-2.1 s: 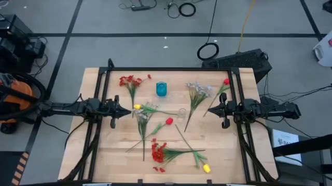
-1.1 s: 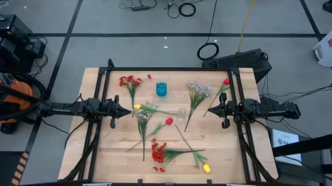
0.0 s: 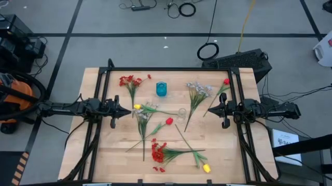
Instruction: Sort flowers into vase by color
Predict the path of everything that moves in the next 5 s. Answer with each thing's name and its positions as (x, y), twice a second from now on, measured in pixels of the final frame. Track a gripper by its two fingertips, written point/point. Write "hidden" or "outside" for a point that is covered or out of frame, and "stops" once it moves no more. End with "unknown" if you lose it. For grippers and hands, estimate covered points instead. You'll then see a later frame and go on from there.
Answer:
white flower bunch: (197, 100) (197, 100) (197, 100) (197, 100) (197, 100) (197, 100) (197, 100) (197, 100) (195, 100) (193, 97) (188, 70)
robot's right gripper: (208, 110)/(208, 110) (209, 106)/(209, 106) (206, 91)/(206, 91) (202, 78)/(202, 78) (196, 78)/(196, 78) (195, 89)/(201, 89) (191, 100)/(200, 100) (191, 103)/(199, 105) (192, 102)/(194, 103) (193, 100)/(193, 100) (187, 73)/(187, 73)

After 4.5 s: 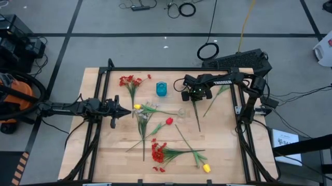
white flower bunch: (193, 97) (188, 70) (179, 62) (170, 53) (166, 54) (163, 59) (161, 65) (158, 66) (155, 66) stops
robot's right gripper: (193, 100)/(193, 100) (187, 73)/(187, 73) (173, 57)/(173, 57) (165, 56)/(165, 56) (159, 61)/(159, 61) (156, 70)/(156, 70) (157, 74)/(158, 73) (162, 78)/(165, 74) (178, 83)/(181, 79) (203, 92)/(204, 92) (202, 99)/(202, 99)

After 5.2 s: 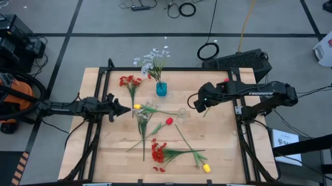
white flower bunch: (143, 123) (143, 123) (143, 123) (143, 123) (144, 123) (144, 124) (142, 121) (137, 115) (136, 109) (138, 104) (141, 104)
yellow tulip: (151, 110) (151, 110) (151, 110) (151, 110) (152, 110) (152, 110) (149, 108) (144, 103) (143, 97) (148, 91) (152, 92)
robot's left gripper: (131, 109)/(131, 109) (138, 104)/(138, 104) (141, 116)/(141, 116) (141, 129)/(142, 129) (139, 132)/(144, 132) (143, 135)/(147, 135) (145, 136)/(147, 136) (139, 131)/(139, 131) (138, 119)/(139, 119) (142, 115)/(143, 115) (144, 118)/(144, 118)
robot's right gripper: (204, 102)/(204, 102) (212, 99)/(212, 99) (214, 92)/(214, 92) (213, 88)/(213, 88) stops

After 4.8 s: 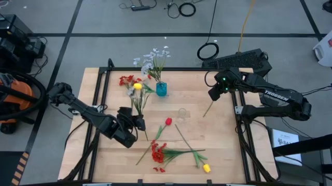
white flower bunch: (139, 102) (144, 105) (142, 107) (141, 109) (140, 107) (140, 99) (146, 90) (162, 77) (164, 62) (161, 56) (163, 61)
yellow tulip: (149, 90) (156, 95) (159, 100) (163, 106) (162, 109) (154, 108) (150, 108) stops
robot's left gripper: (143, 115)/(143, 115) (146, 119)/(147, 119) (149, 116)/(149, 116) (139, 123)/(140, 123) (131, 123)/(132, 123) (138, 116)/(138, 117) (144, 105)/(144, 105) (161, 91)/(161, 91) (164, 77)/(164, 77) (161, 71)/(161, 71) (162, 75)/(162, 75)

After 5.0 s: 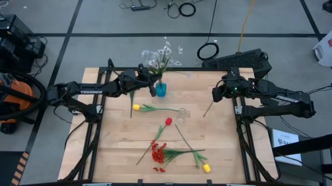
white flower bunch: (157, 64) (165, 63) (162, 64) (160, 65) stops
white flower bunch: (163, 61) (168, 67) stops
robot's left gripper: (162, 75)/(162, 75) (165, 79)/(165, 79) (166, 82)/(166, 83) (165, 80)/(167, 84) (161, 80)/(164, 85) (159, 89)/(162, 95) (156, 99)/(156, 99) (153, 112)/(153, 112) (154, 111)/(154, 111) (145, 110)/(145, 110) (139, 108)/(139, 108)
robot's right gripper: (213, 89)/(213, 89) (210, 89)/(210, 89) (209, 89)/(209, 89) (209, 89)/(209, 89) (209, 88)/(209, 88) (211, 86)/(211, 86) (216, 87)/(218, 87) (217, 93)/(220, 92) (217, 96)/(220, 95) (217, 93)/(220, 93) (218, 91)/(221, 92)

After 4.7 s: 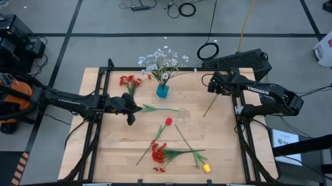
red tulip: (219, 93) (218, 93) (217, 94) (210, 96) (203, 97) (199, 89) (195, 83) (186, 90) (177, 97) (180, 97) (183, 97)
robot's right gripper: (218, 91)/(221, 92) (216, 93)/(218, 94) (213, 96)/(215, 96) (203, 106)/(203, 106) (199, 106)/(199, 106) (200, 93)/(200, 93) (189, 90)/(189, 90) (179, 99)/(179, 99) (176, 102)/(176, 102) (179, 102)/(179, 102) (180, 104)/(181, 100)

